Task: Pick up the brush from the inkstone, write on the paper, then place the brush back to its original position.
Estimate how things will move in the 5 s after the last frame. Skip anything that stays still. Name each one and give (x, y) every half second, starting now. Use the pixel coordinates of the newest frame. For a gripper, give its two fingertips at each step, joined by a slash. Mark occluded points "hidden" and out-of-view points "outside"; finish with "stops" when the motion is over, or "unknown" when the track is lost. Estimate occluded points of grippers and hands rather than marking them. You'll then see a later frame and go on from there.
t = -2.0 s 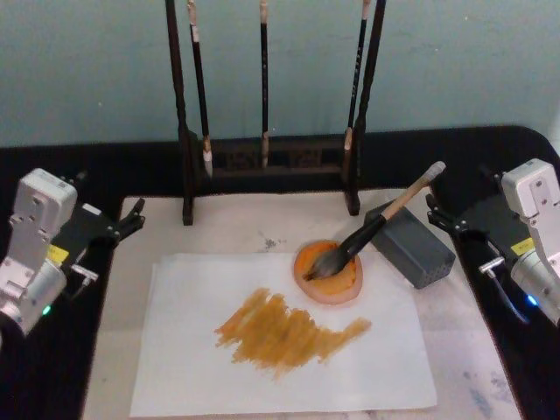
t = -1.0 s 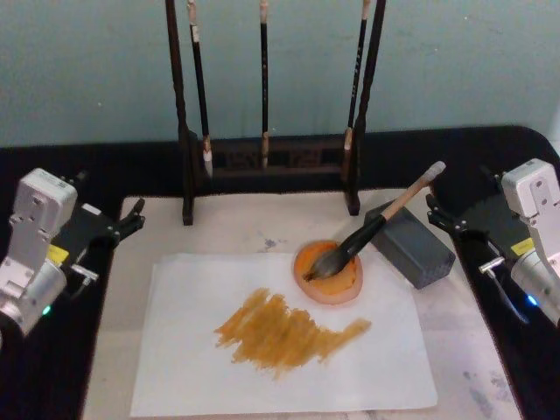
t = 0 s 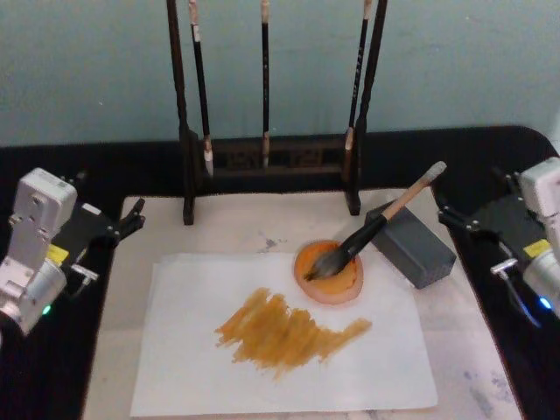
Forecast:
large calligraphy brush with wooden handle: (372, 226) (372, 226) (372, 226) (372, 226) (372, 226) (372, 226) (372, 226) (372, 227) (374, 227) (371, 219) (357, 214)
robot's right gripper: (441, 194)/(493, 167) (456, 206)/(500, 205) (438, 187)/(463, 207) (420, 163)/(436, 191) (415, 158)/(430, 188) (415, 157)/(429, 186) (418, 163)/(426, 180) (422, 170)/(425, 176) (423, 168)/(426, 174) (421, 154)/(424, 160) (395, 133)/(399, 136)

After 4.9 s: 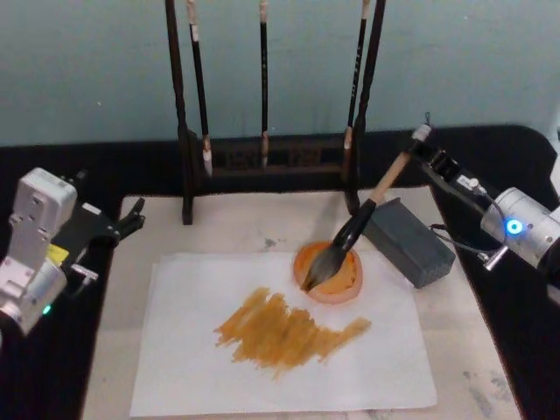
large calligraphy brush with wooden handle: (364, 212) (328, 225) (301, 240) (289, 237) (285, 238) (285, 238) (274, 239) (275, 242) (275, 246) (280, 238) (256, 246)
robot's right gripper: (403, 136)/(407, 140) (341, 140)/(347, 139) (296, 161)/(302, 157) (269, 162)/(276, 154) (268, 168)/(275, 159) (268, 168)/(274, 160) (254, 170)/(261, 161) (232, 183)/(238, 174) (252, 182)/(258, 174) (264, 171)/(271, 163) (238, 167)/(245, 158)

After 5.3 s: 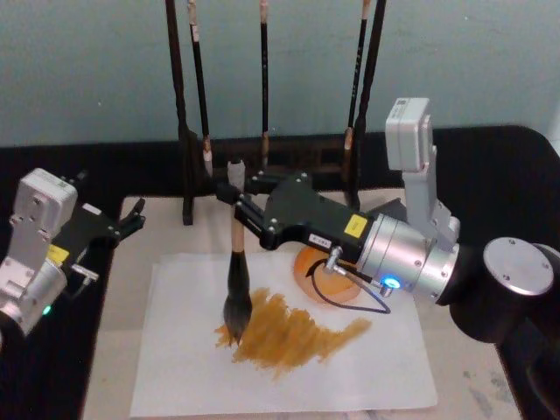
large calligraphy brush with wooden handle: (238, 254) (249, 256) (270, 246) (280, 235) (287, 204) (334, 176) (374, 195) (379, 194) (383, 199) (402, 192) (388, 199)
robot's right gripper: (220, 182)/(227, 174) (229, 193)/(235, 184) (255, 180)/(262, 172) (264, 169)/(271, 161) (297, 124)/(305, 119) (388, 94)/(393, 95) (435, 120)/(438, 124) (439, 120)/(442, 123) (442, 127)/(445, 131) (458, 129)/(461, 134) (440, 141)/(443, 146)

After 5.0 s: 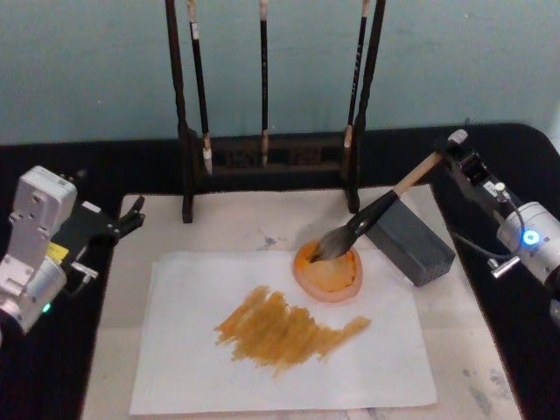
large calligraphy brush with wooden handle: (388, 199) (382, 213) (382, 217) (382, 221) (382, 223) (382, 223) (380, 220) (377, 217) stops
robot's right gripper: (440, 141)/(443, 146) (437, 160)/(439, 166) (436, 167)/(438, 173) (434, 165)/(436, 171) (433, 167)/(435, 172) (433, 166)/(436, 171) (429, 162)/(432, 168) (428, 158)/(431, 164) (427, 159)/(430, 165) (427, 160)/(430, 165) (423, 153)/(431, 170)

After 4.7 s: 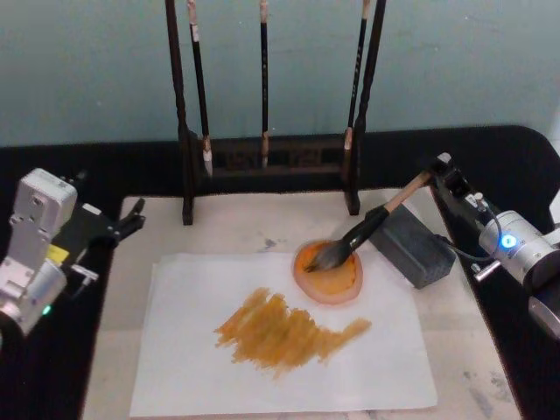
robot's right gripper: (425, 157)/(430, 167) (421, 149)/(433, 173) (422, 146)/(437, 177) (455, 146)/(474, 178) (429, 159)/(475, 152) (402, 212)/(452, 191) (401, 227)/(450, 206) stops

